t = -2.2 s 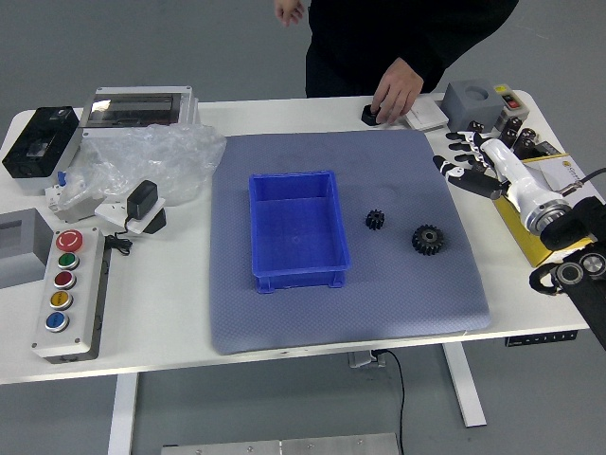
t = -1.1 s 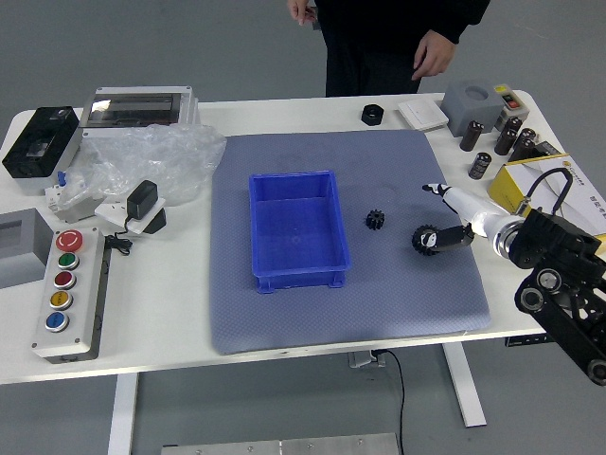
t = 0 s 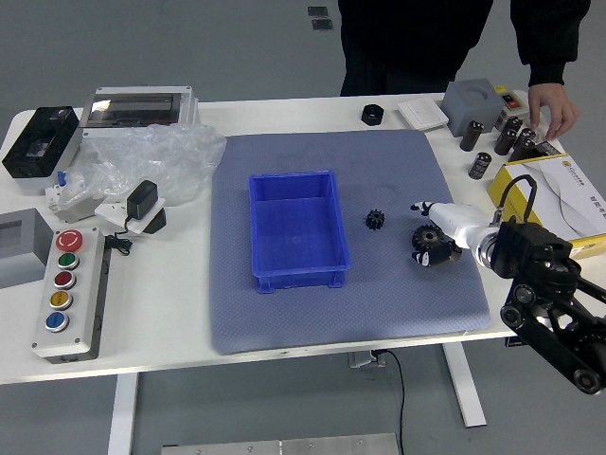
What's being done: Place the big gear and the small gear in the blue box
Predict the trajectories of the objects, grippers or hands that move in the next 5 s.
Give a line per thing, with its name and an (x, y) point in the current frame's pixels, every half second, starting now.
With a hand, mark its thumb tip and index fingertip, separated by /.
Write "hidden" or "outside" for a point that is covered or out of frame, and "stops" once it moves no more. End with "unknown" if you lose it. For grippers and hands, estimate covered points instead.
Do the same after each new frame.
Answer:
big black gear: (428, 240) (428, 240) (428, 240) (428, 240) (429, 241) (430, 237) (428, 218) (400, 177) (319, 184) (294, 216) (270, 230)
white and black robot hand: (413, 255)/(411, 208) (419, 255)/(415, 212) (424, 256)/(419, 215) (420, 257)/(416, 222) (422, 255)/(419, 227) (420, 248)/(421, 224) (416, 229)/(418, 204) (389, 193)/(389, 163) (310, 200)/(308, 168) (289, 217)/(284, 171) (296, 203)/(303, 144)
human hand on the left: outside (334, 3)/(329, 8) (333, 15)/(330, 25) (335, 18)/(330, 27) (336, 20)/(322, 27) (338, 19)/(322, 27) outside outside (346, 27)/(344, 34) (343, 26)/(341, 35) (330, 48)/(327, 55)
human hand on the right: (534, 127)/(548, 138) (533, 132)/(541, 138) (546, 136)/(552, 130) (554, 138)/(562, 138) (541, 138)/(569, 148) (543, 137)/(567, 157) (539, 142)/(565, 158) (541, 143)/(559, 155) (540, 145)/(560, 156) (535, 138)/(557, 156) (548, 124)/(569, 147)

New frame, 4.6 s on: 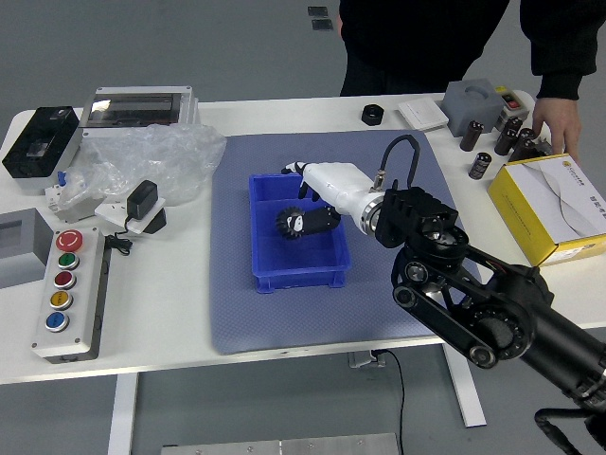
big black gear: (292, 223) (264, 232) stops
small black gear: hidden (375, 220) (375, 220) (375, 220) (375, 220) (375, 220) (375, 220) (375, 215) (377, 188) (314, 217) (293, 237)
blue plastic box: (299, 230) (286, 229) stops
white and black robot hand: (288, 221)/(282, 171) (298, 199)/(309, 137) (350, 191)/(365, 150) (359, 215)/(369, 185) (364, 232)/(371, 207) (367, 233)/(370, 209) (371, 227)/(371, 208) (370, 221)/(369, 204) (373, 193)/(372, 177) (329, 184)/(324, 165) (315, 188)/(308, 170)
human hand on the left: (342, 26)/(341, 35) (327, 53)/(324, 60) (287, 63)/(288, 81) (262, 138)/(257, 159) (248, 183)/(238, 210) (257, 139)/(258, 166) (274, 70)/(294, 78) (321, 67)/(331, 72) (336, 68)/(344, 73) (337, 71)/(345, 74) (336, 73)/(343, 75)
human hand on the right: (534, 136)/(557, 156) (552, 121)/(572, 144) (558, 98)/(572, 105) (494, 70)/(507, 80) (460, 55)/(470, 67) (492, 72)/(498, 83) (532, 98)/(544, 114) (533, 111)/(551, 128) stops

